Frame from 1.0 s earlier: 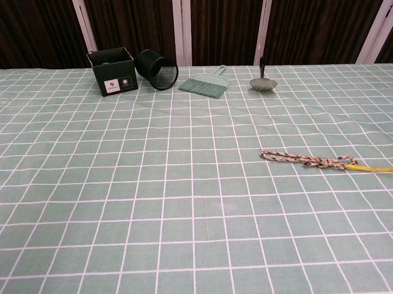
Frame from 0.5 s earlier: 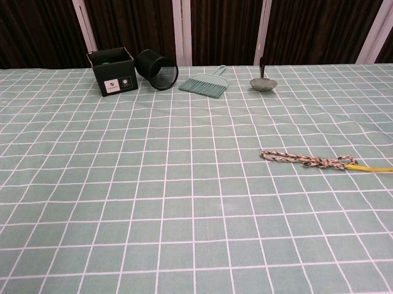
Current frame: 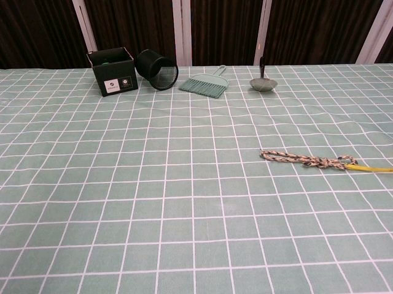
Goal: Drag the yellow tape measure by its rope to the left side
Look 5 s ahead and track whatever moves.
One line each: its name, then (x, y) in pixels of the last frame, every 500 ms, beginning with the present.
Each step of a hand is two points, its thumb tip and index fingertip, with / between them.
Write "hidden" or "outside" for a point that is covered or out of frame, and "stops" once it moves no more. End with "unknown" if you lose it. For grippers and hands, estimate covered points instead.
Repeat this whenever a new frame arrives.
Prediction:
yellow tape measure: (371, 169) (371, 169) (371, 169) (371, 169) (371, 169) (371, 169) (371, 169) (371, 169) (371, 169) (371, 167) (367, 157)
braided beige and black rope: (309, 160) (309, 160) (309, 160) (309, 160) (309, 160) (309, 160) (309, 160) (309, 160) (309, 160) (309, 160) (302, 146)
five-fingered robot hand: outside outside (71, 102)/(104, 63) (170, 103)/(196, 76) (222, 130)/(247, 108) (249, 149)/(263, 136) (258, 157)/(269, 147) (263, 158)/(271, 151) (265, 158)/(271, 153) (266, 158)/(270, 154) (257, 140)/(261, 137)

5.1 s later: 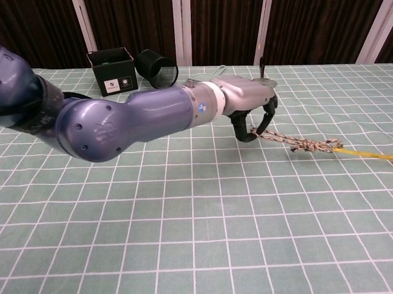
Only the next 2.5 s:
yellow tape measure: (366, 154) (343, 149) (219, 140) (136, 139) (84, 142) (74, 143)
braided beige and black rope: (300, 142) (234, 116) (110, 96) (39, 108) (12, 136) (6, 142)
five-fingered robot hand: (255, 136)/(259, 132) (189, 102)/(193, 98) (60, 75)/(65, 70) outside outside outside

